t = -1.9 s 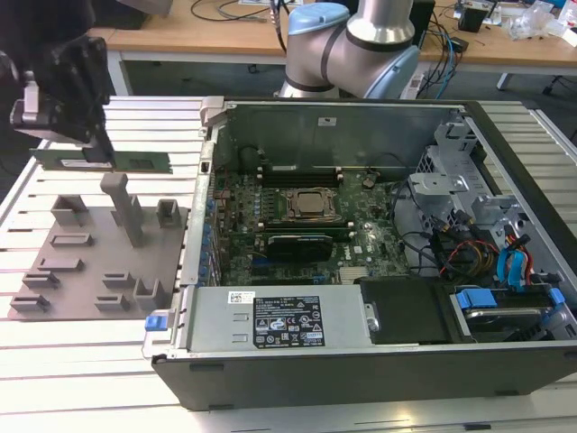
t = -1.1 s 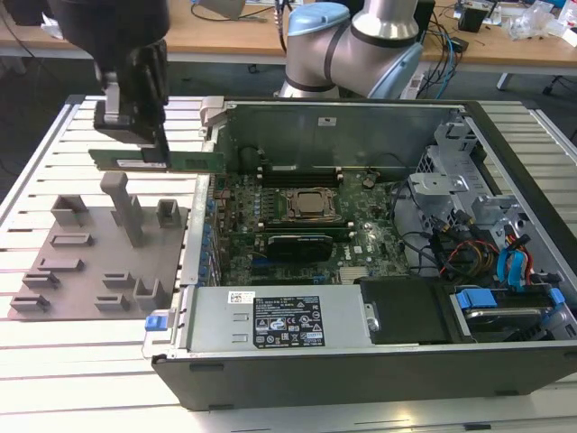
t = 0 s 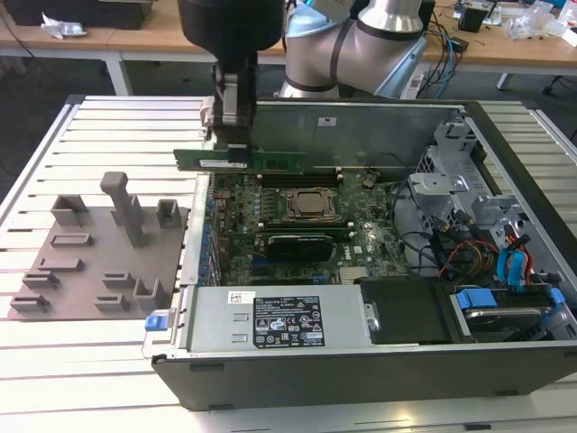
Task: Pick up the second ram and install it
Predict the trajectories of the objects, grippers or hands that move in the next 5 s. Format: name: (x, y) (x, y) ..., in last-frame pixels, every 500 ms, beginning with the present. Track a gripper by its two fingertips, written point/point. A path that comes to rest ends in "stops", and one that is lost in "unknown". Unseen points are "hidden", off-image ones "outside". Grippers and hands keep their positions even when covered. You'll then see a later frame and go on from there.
green RAM stick: (239, 161) (269, 161) (304, 161) (331, 162) (354, 164) (372, 166) (390, 169) (402, 171) (391, 169) (379, 166) (367, 164)
gripper: (244, 157)/(244, 158) (273, 157)/(273, 158) (308, 157)/(308, 158) (332, 157)/(332, 158) (361, 157)/(362, 158) (381, 157)/(382, 159) (402, 160)/(402, 161) (401, 166)/(401, 167) (373, 168)/(374, 169) (363, 166)/(363, 167) (354, 160)/(354, 161)

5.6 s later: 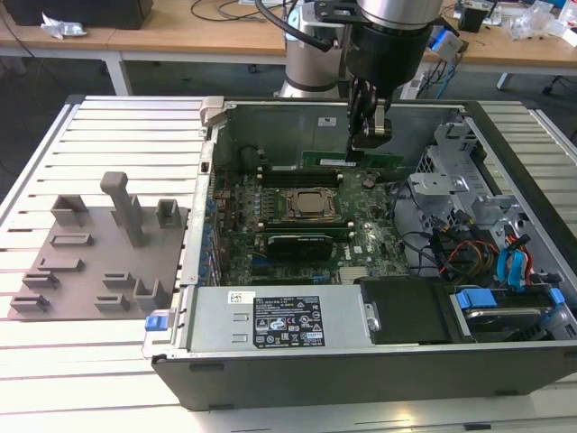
green RAM stick: (352, 161) (352, 161) (351, 165) (349, 170) (347, 177) (345, 182) (343, 187) (342, 191) (340, 196) (336, 196) (331, 197)
gripper: (351, 157)/(352, 158) (351, 157)/(352, 158) (351, 158)/(351, 159) (349, 164)/(349, 165) (347, 171)/(348, 172) (345, 180)/(345, 181) (343, 184)/(343, 185) (341, 190)/(341, 191) (338, 193)/(338, 194) (336, 193)/(336, 194) (329, 194)/(329, 195)

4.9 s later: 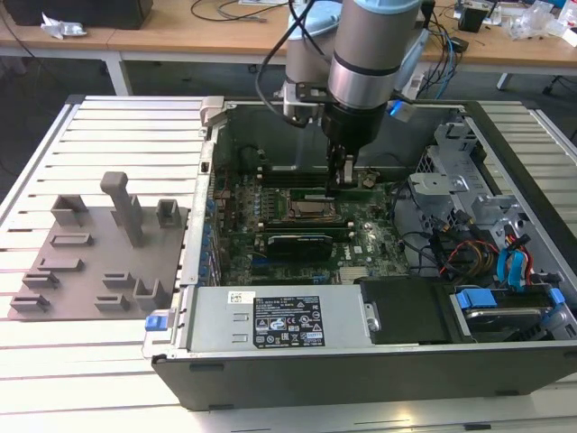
green RAM stick: (333, 196) (325, 203) (318, 211) (310, 218) stops
gripper: (330, 193)/(330, 194) (318, 198)/(318, 200) (310, 211)/(310, 212) (309, 214)/(309, 215) stops

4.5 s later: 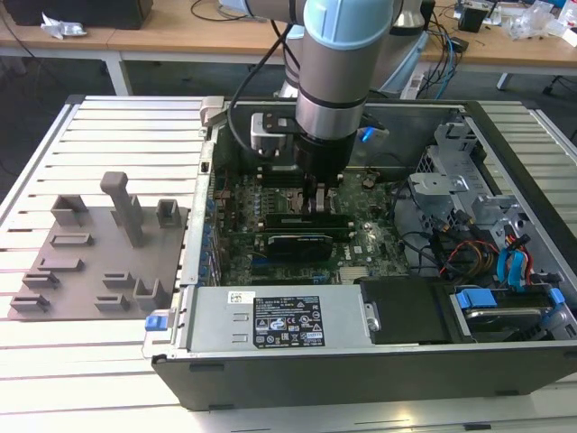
gripper: (308, 216)/(308, 217) (308, 216)/(308, 218) (307, 217)/(308, 218) (309, 217)/(309, 218) (309, 217)/(309, 218) (309, 218)/(309, 219) (308, 220)/(309, 221) (308, 217)/(309, 222) (311, 201)/(311, 202) (311, 200)/(311, 200) (319, 202)/(319, 202)

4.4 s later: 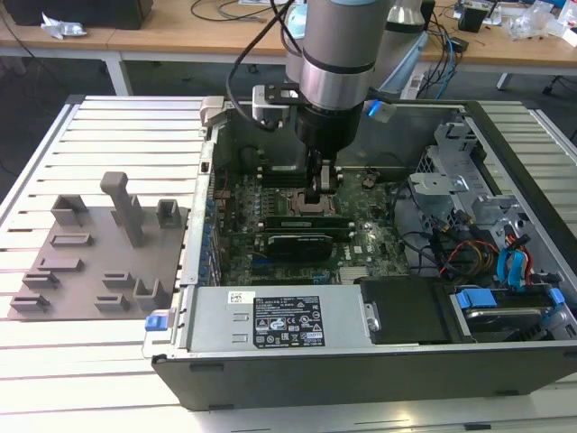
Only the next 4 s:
gripper: (311, 200)/(311, 200) (313, 200)/(313, 200) (344, 210)/(344, 211) (342, 218)/(343, 218) (331, 214)/(331, 214) (300, 216)/(300, 216) (293, 219)/(293, 219) (294, 211)/(294, 211) (296, 198)/(296, 198)

